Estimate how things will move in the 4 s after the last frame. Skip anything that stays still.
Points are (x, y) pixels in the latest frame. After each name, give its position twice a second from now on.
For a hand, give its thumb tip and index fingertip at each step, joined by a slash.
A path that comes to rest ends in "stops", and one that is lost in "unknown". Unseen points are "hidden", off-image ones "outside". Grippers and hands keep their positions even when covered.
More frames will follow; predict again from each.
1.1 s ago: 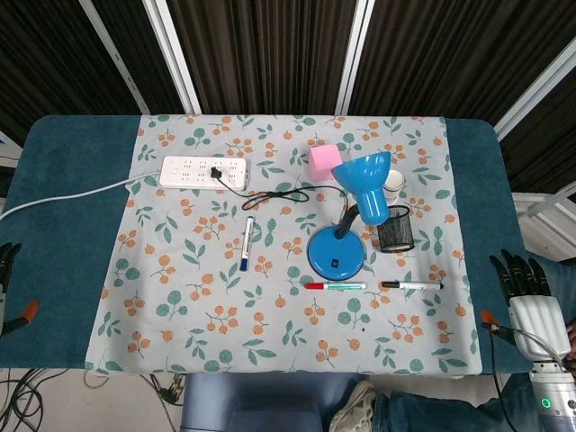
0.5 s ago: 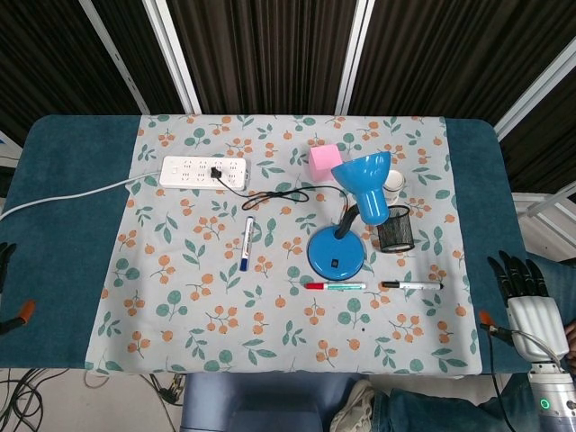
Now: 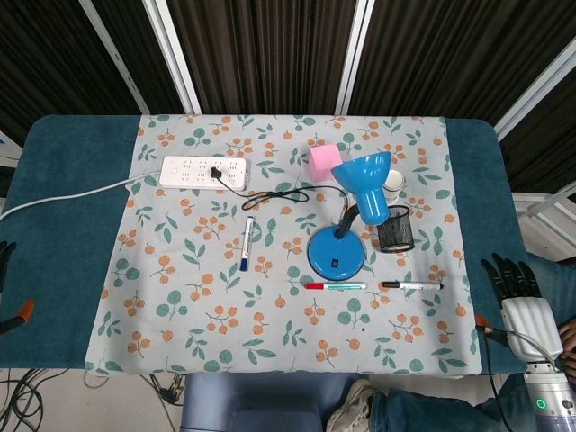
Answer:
right robot hand: (477, 315)/(482, 261) (437, 317)/(429, 268) (387, 316)/(371, 267) (360, 304)/(340, 264) (354, 297)/(334, 262) (354, 298)/(334, 262) (357, 297)/(334, 261) (386, 295)/(368, 253) (433, 291)/(426, 239)

